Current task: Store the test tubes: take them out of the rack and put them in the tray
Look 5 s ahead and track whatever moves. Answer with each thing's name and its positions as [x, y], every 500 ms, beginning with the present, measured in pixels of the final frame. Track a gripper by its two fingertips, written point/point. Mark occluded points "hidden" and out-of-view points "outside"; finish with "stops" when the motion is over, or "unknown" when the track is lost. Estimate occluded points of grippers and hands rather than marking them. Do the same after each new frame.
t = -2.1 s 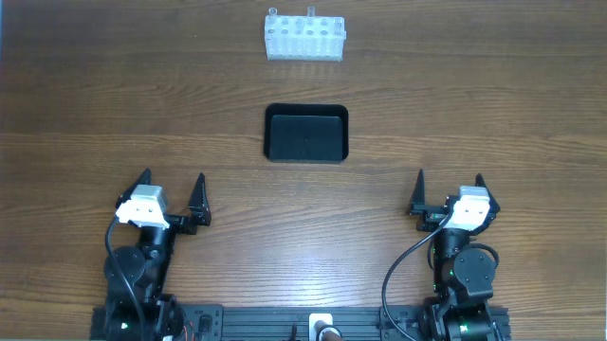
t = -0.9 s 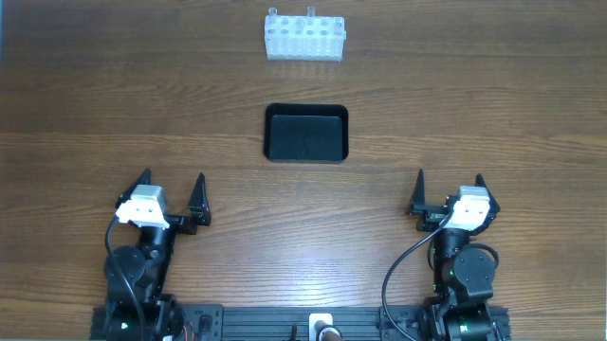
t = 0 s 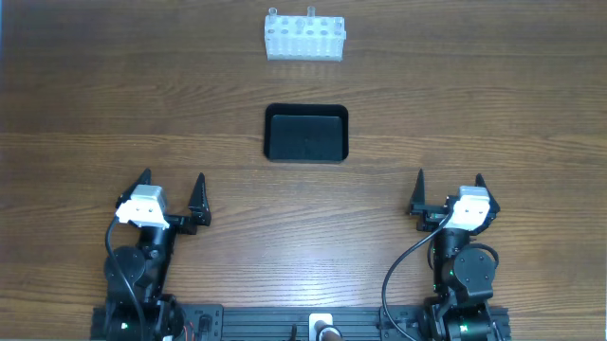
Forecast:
left gripper: [148, 169]/[202, 172] [144, 152]/[200, 158] [181, 88]/[233, 93] [217, 33]/[265, 36] [247, 11]/[287, 12] [258, 10]/[290, 10] [268, 10]/[284, 11] [270, 12]/[279, 13] [270, 12]/[279, 13] [272, 42]/[280, 43] [273, 71]/[282, 73]

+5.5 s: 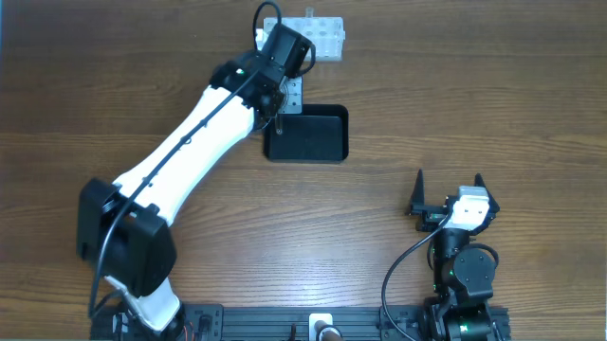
clear test tube: [279, 114] [279, 132] stops
clear test tube: [300, 36] [300, 36] [300, 36] hidden hidden hidden hidden hidden hidden [287, 109] [292, 126]
left gripper: [275, 100]/[284, 102] [276, 116]/[285, 117] [277, 99]/[292, 101] [286, 32]/[311, 34] [290, 26]/[310, 28] [296, 26]/[306, 27] [296, 26]/[304, 27] [291, 49]/[300, 51] [286, 73]/[295, 75] [283, 95]/[292, 97] [288, 108]/[299, 111]

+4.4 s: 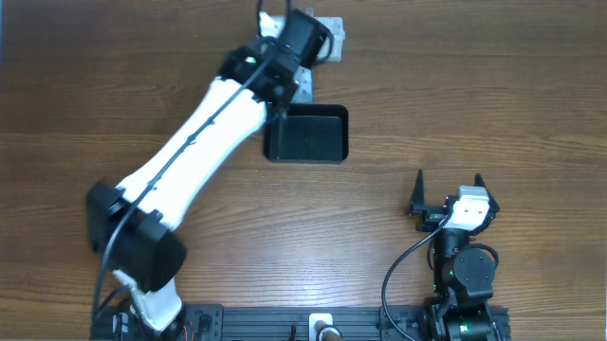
clear test tube: [285, 106] [291, 122] [295, 136] stops
left gripper: [283, 92]/[291, 94] [287, 106]/[297, 108] [277, 102]/[298, 105] [213, 28]/[277, 30] [167, 100]/[227, 101] [131, 159]/[188, 160] [137, 166]/[193, 167] stops
right gripper: [421, 169]/[479, 173] [421, 169]/[479, 173] [421, 169]/[479, 173] [421, 169]/[479, 173] [421, 169]/[479, 173] [421, 169]/[479, 173] [421, 169]/[479, 173] [421, 169]/[479, 173] [392, 138]/[451, 140] [343, 88]/[405, 86] [300, 43]/[363, 38]

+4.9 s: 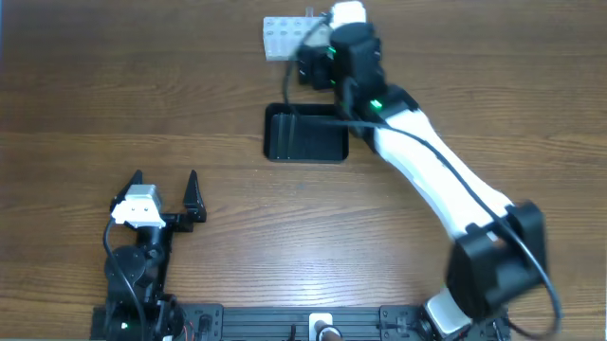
clear test tube: [309, 26] hidden hidden hidden hidden hidden hidden [317, 74] [315, 100] [313, 127] [321, 137]
right gripper: [303, 47]/[368, 42] [286, 25]/[345, 22] [283, 12]/[329, 10] [295, 13]/[323, 12] [299, 13]/[320, 12] [304, 14]/[316, 13] [308, 31]/[318, 30] [313, 59]/[322, 57] [311, 86]/[322, 84] [310, 112]/[321, 111] [286, 42]/[343, 39]

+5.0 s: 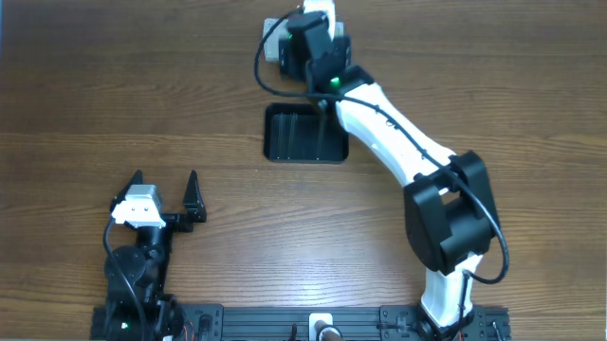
clear test tube: hidden hidden hidden hidden hidden hidden hidden [308, 130] [305, 133] [300, 136] [297, 136]
right gripper: [286, 42]/[343, 39] [311, 30]/[362, 28] [324, 27]/[363, 25] [329, 29]/[352, 28] [334, 29]/[344, 28] [340, 19]/[350, 18] [340, 24]/[350, 23] [316, 88]/[326, 87] [303, 117]/[315, 116] [323, 80]/[357, 79] [409, 33]/[478, 38]

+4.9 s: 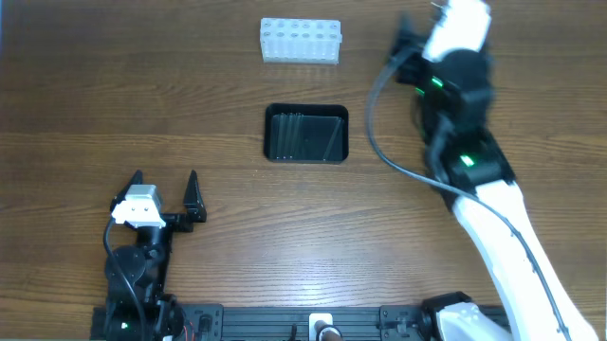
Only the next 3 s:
right gripper: [404, 13]/[474, 19] [428, 110]/[492, 116] [432, 150]/[491, 159] [429, 164]/[488, 171] [424, 168]/[482, 172] [419, 170]/[477, 171] [419, 170]/[477, 171]

